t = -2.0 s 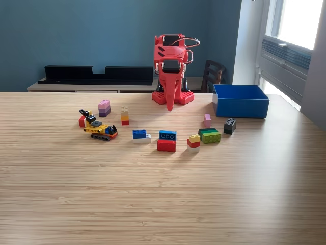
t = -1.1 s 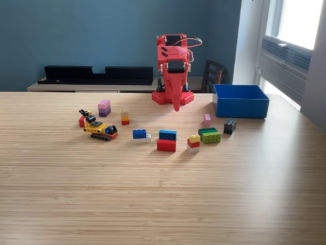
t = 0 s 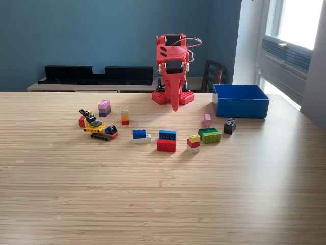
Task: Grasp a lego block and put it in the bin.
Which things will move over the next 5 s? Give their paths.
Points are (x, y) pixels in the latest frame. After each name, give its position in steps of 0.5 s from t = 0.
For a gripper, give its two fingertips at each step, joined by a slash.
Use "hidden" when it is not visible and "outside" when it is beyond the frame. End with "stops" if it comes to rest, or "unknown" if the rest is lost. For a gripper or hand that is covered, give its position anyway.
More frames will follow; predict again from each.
green lego block: (209, 136) (209, 136) (209, 136) (209, 136) (209, 136) (209, 136) (209, 136) (209, 136) (209, 136) (209, 133) (209, 127)
gripper: (175, 115)/(175, 115) (175, 115)/(175, 115) (175, 115)/(175, 115) (175, 115)/(175, 115) (175, 115)/(175, 115) (179, 115)/(179, 115) (183, 113)/(183, 113) (186, 99)/(186, 97) (196, 114)/(201, 117) (212, 132)/(221, 141) (214, 138)/(217, 142)

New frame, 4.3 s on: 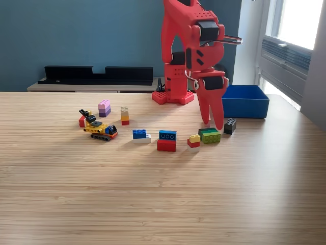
green lego block: (209, 136) (209, 129) (209, 122) (212, 113) (227, 96) (242, 78) hidden hidden hidden hidden hidden
gripper: (208, 126)/(216, 134) (214, 137)/(218, 145) (211, 134)/(213, 139) (219, 113)/(223, 117) (252, 73)/(262, 72) (244, 76)/(253, 78) (237, 79)/(248, 81) (241, 82)/(255, 84) (238, 75)/(238, 75) (191, 79)/(191, 79) (175, 87)/(175, 87)

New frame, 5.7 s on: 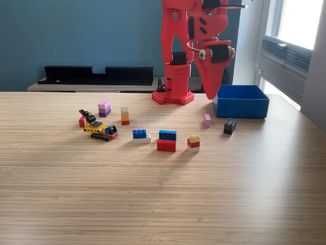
dark grey lego block: (230, 126) (230, 126) (230, 126) (230, 126) (230, 126) (230, 126) (231, 125) (240, 117) (248, 109) (245, 104) (242, 100)
gripper: (210, 100)/(210, 100) (233, 99)/(240, 100) (232, 106)/(251, 110) (229, 120)/(246, 127) (227, 120)/(244, 127) (227, 120)/(244, 127) (223, 126)/(238, 135) (233, 130)/(236, 132) (245, 113)/(249, 115) (256, 80)/(261, 81) (251, 75)/(255, 75)

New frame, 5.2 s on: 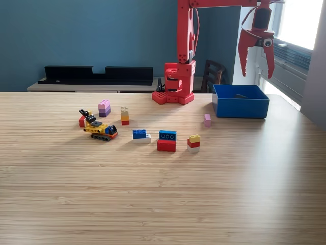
dark grey lego block: (241, 99) (231, 102) (231, 102) (231, 102) (231, 102) (231, 102) (231, 102) (231, 102) (231, 102) (231, 102) hidden
yellow, red and white lego stack: (194, 143) (194, 143) (194, 143) (194, 143) (194, 143) (194, 143) (194, 143) (194, 143) (193, 143) (196, 140) (223, 114)
gripper: (247, 78)/(265, 80) (251, 77)/(251, 77) (208, 81)/(208, 81) (205, 86)/(205, 86) (203, 97)/(203, 97) (175, 106)/(175, 106) (187, 109)/(194, 111) (190, 135)/(199, 144) (192, 145)/(199, 154) (195, 145)/(197, 148) (219, 127)/(221, 130)

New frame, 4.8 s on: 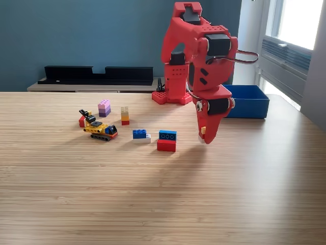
yellow, red and white lego stack: (205, 135) (243, 89) (252, 76) (249, 92) hidden hidden hidden hidden hidden hidden hidden
gripper: (205, 140)/(206, 142) (243, 98)/(247, 99) (253, 80)/(257, 80) (248, 82)/(256, 83) (247, 83)/(249, 84) (224, 88)/(224, 88) (219, 89)/(219, 89) (196, 96)/(196, 96) (151, 101)/(151, 101) (143, 102)/(143, 102) (142, 104)/(142, 104)

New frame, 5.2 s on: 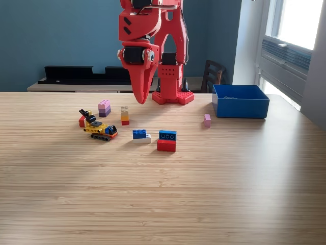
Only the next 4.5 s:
red and blue lego block: (167, 141) (167, 141) (167, 141) (167, 141) (167, 141) (167, 140) (167, 139) (168, 136) (189, 115) (210, 94)
gripper: (142, 104)/(142, 104) (143, 105)/(143, 105) (156, 121)/(150, 125) (169, 112)/(160, 126) (172, 120)/(166, 139) (172, 128)/(166, 150) (171, 137)/(168, 148) (171, 137)/(170, 142) (170, 130)/(168, 134) (202, 98)/(203, 100)

